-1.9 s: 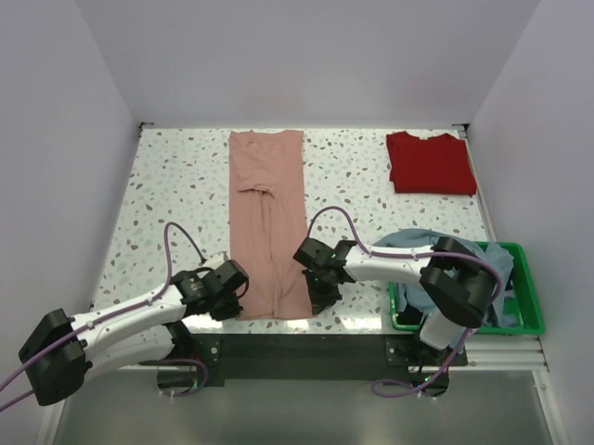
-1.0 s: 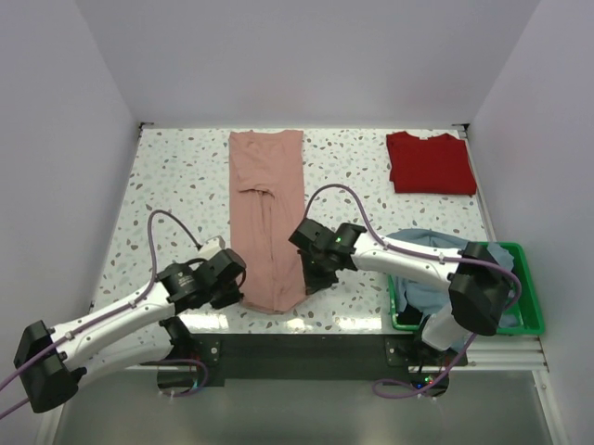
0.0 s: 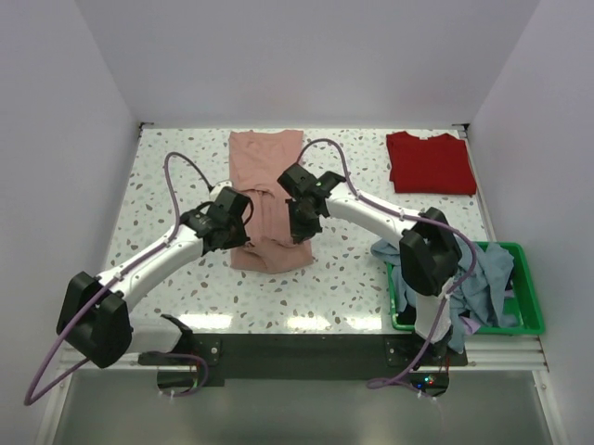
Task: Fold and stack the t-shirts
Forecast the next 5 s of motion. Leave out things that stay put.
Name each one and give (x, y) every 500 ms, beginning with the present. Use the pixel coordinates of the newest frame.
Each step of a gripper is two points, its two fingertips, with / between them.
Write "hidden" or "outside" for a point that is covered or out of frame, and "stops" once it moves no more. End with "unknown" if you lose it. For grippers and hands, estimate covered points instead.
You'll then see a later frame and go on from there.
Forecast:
pink printed t-shirt: (269, 201) (269, 195) (268, 190) stops
robot's left gripper: (240, 240)/(240, 240) (234, 217)/(234, 217) (230, 202)/(230, 202) (230, 198)/(230, 198) (214, 188)/(234, 180) (219, 216)/(238, 210) (219, 232)/(237, 227) (215, 239)/(234, 233) (214, 244)/(233, 238) (219, 246)/(230, 242) (226, 240)/(230, 239)
robot's right gripper: (297, 241)/(297, 241) (297, 215)/(297, 215) (297, 201)/(297, 201) (298, 195)/(298, 195) (290, 183)/(308, 187) (300, 194)/(319, 197) (301, 232)/(317, 234) (301, 241)/(311, 242) (305, 241)/(307, 241) stops

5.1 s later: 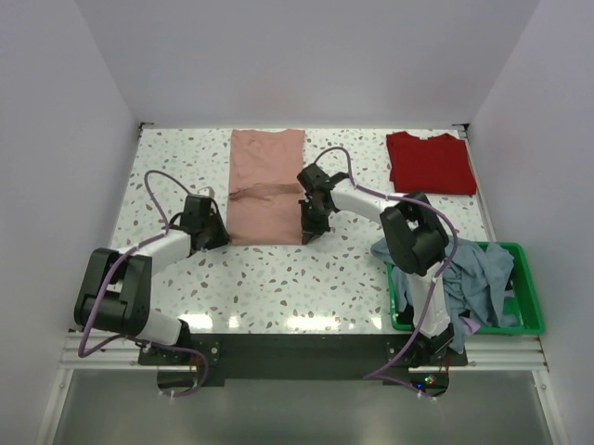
pink printed t-shirt: (266, 187) (264, 192) (265, 202) (271, 218) (276, 231) (278, 229) (282, 223) (281, 220) (279, 217) stops
robot's left gripper: (227, 241)/(230, 240) (227, 246)/(227, 246) (224, 250)/(224, 250) (220, 257)/(220, 257) (221, 253)/(221, 253) (232, 231)/(232, 231) (238, 206)/(238, 206) (236, 194)/(236, 194) (238, 194)/(238, 194) (224, 188)/(239, 179) (220, 205)/(241, 196)
robot's right gripper: (304, 243)/(304, 243) (306, 244)/(306, 244) (309, 235)/(309, 235) (317, 258)/(317, 258) (325, 255)/(325, 255) (328, 226)/(328, 226) (327, 196)/(327, 196) (320, 180)/(320, 180) (317, 180)/(317, 180) (300, 175)/(323, 178) (299, 197)/(326, 199)

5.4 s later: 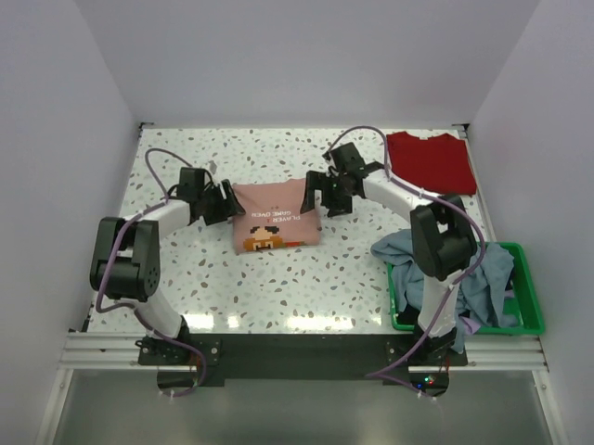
pink printed t-shirt: (277, 216) (277, 216) (277, 216) (277, 218) (278, 220) (312, 206) (343, 188) (375, 170) (396, 155) (405, 144) (415, 139)
robot's left gripper: (227, 218)/(244, 211) (236, 217)/(241, 215) (240, 217)/(241, 217) (243, 217)/(244, 217) (242, 219)/(250, 215) (233, 218)/(254, 209) (231, 220)/(253, 211) (231, 220)/(253, 211) (233, 217)/(254, 209) stops
robot's right gripper: (302, 211)/(327, 215) (302, 204)/(325, 210) (298, 203)/(318, 211) (289, 213)/(304, 217) (298, 219)/(299, 219) (330, 200)/(331, 200) (371, 170)/(372, 169) (402, 144)/(403, 144) (410, 125)/(411, 125) (418, 122)/(418, 121) (425, 123)/(426, 123)

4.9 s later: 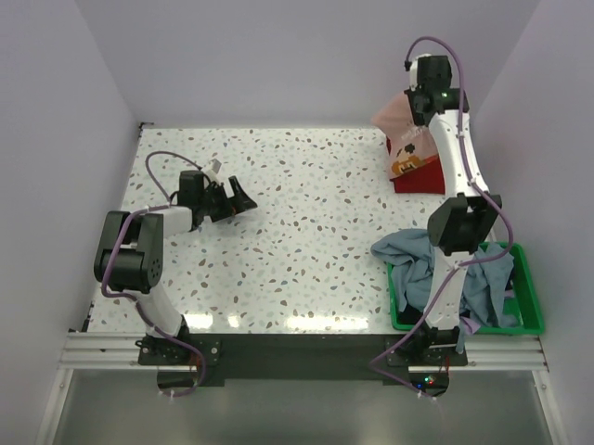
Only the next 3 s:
pink printed t-shirt: (414, 136) (418, 146) (423, 153) (427, 158) (431, 161) stops
robot's left gripper: (235, 213)/(255, 206) (235, 213)/(255, 206) (235, 213)/(255, 206) (234, 220)/(256, 212) (220, 210)/(246, 202) (197, 206)/(226, 198) (189, 216)/(220, 209)
robot's right gripper: (427, 118)/(428, 118) (430, 131)/(431, 131) (442, 139)/(442, 139) (442, 146)/(467, 141) (417, 147)/(449, 144) (335, 191)/(366, 189) (338, 224)/(370, 225)

